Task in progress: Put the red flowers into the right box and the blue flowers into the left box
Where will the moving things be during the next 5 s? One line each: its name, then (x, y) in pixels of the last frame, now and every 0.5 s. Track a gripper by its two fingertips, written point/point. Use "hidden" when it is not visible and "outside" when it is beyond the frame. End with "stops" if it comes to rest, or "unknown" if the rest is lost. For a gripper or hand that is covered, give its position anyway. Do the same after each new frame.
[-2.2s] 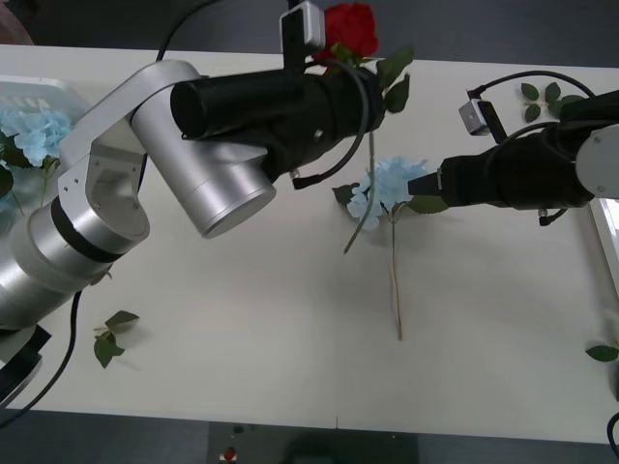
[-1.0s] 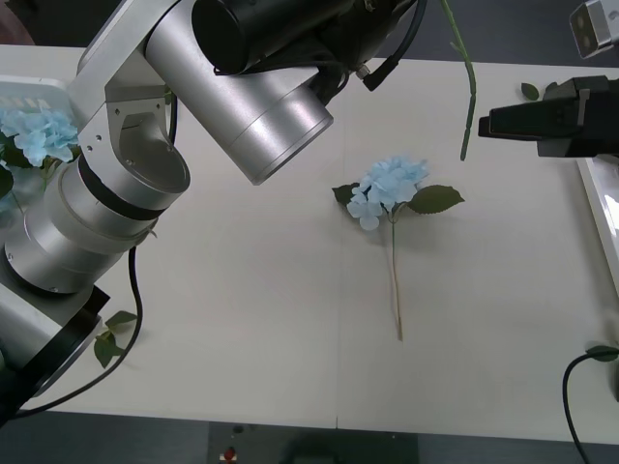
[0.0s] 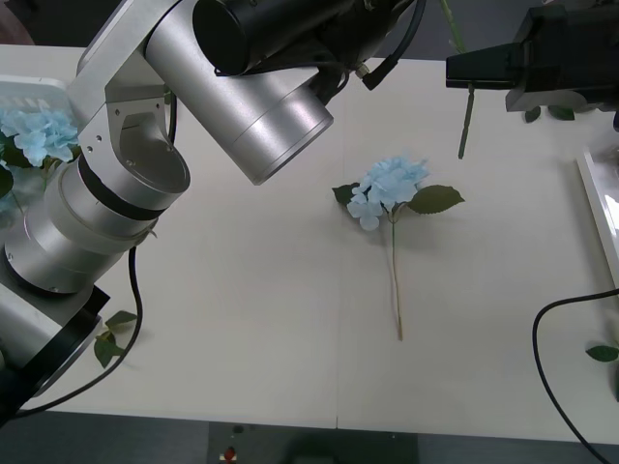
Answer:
red rose: (460, 44) (461, 46) (479, 44) (547, 45) (601, 43) hidden hidden hidden (612, 180) stops
robot's left gripper: outside outside outside/(384, 3) outside (250, 23)/(206, 47) (229, 122)/(198, 107) (247, 170)/(226, 122) (263, 194)/(245, 144) stops
robot's right gripper: (447, 65)/(446, 71) (447, 68)/(447, 69) (452, 64)/(452, 65) (522, 69)/(522, 69) outside outside outside outside outside (609, 206)/outside (500, 207)/(547, 207)

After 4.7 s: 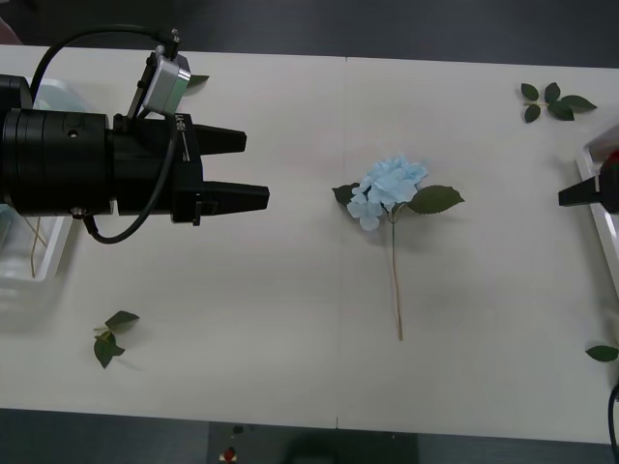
blue hydrangea: (395, 220) (395, 220) (395, 220) (395, 220) (395, 220) (395, 219) (397, 215) (403, 189) (417, 132) (430, 75) (398, 66)
robot's right gripper: (565, 199)/(617, 205) (463, 211)/(510, 213) (401, 241)/(451, 239) (373, 255)/(424, 251) (372, 250)/(420, 251) (383, 254)/(413, 254) (397, 254)/(398, 254) (404, 233)/(404, 233) (401, 182)/(402, 182) (408, 115)/(409, 115) (371, 61)/(371, 61)

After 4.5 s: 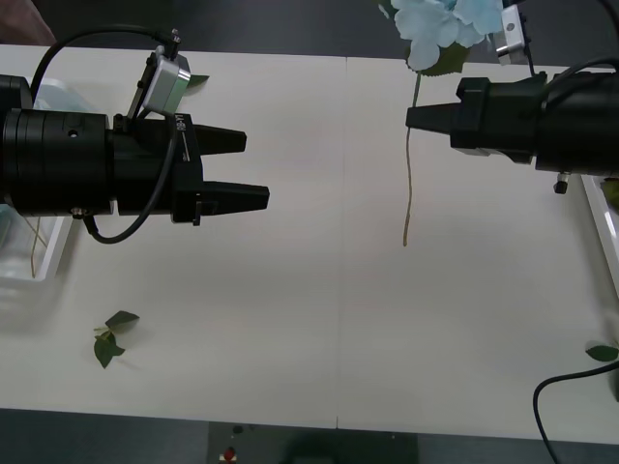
blue hydrangea: (430, 75) (398, 66) (365, 57) (332, 48) (332, 48) (332, 48) (311, 44) (156, 36) hidden hidden (10, 191)
robot's left gripper: (263, 194)/(245, 144) (264, 196)/(245, 146) (277, 171)/(267, 161) (331, 157)/(306, 152) (339, 172)/(329, 169) (333, 169)/(333, 169) (326, 148)/(326, 148) (194, 92)/(194, 92) outside outside outside
robot's right gripper: (408, 115)/(409, 115) (371, 61)/(371, 61) (319, 58)/(319, 58) (319, 58)/(319, 58) (319, 58)/(319, 58) (319, 57)/(319, 59) (315, 40)/(322, 72) (333, 30)/(337, 68) (450, 63)/(453, 82) (538, 102)/(548, 79) (584, 162)/(585, 104)

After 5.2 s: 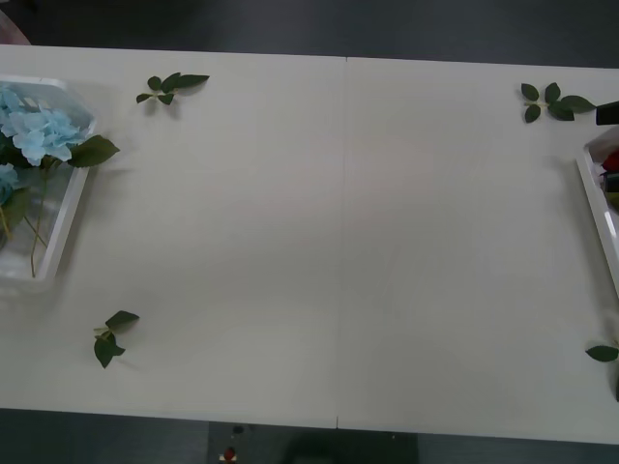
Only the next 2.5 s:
robot's left gripper: outside outside (109, 129)/(88, 133) (230, 193)/(205, 171) (254, 229)/(224, 182) (275, 226)/(245, 178)
robot's right gripper: (606, 175)/(598, 117) outside stops

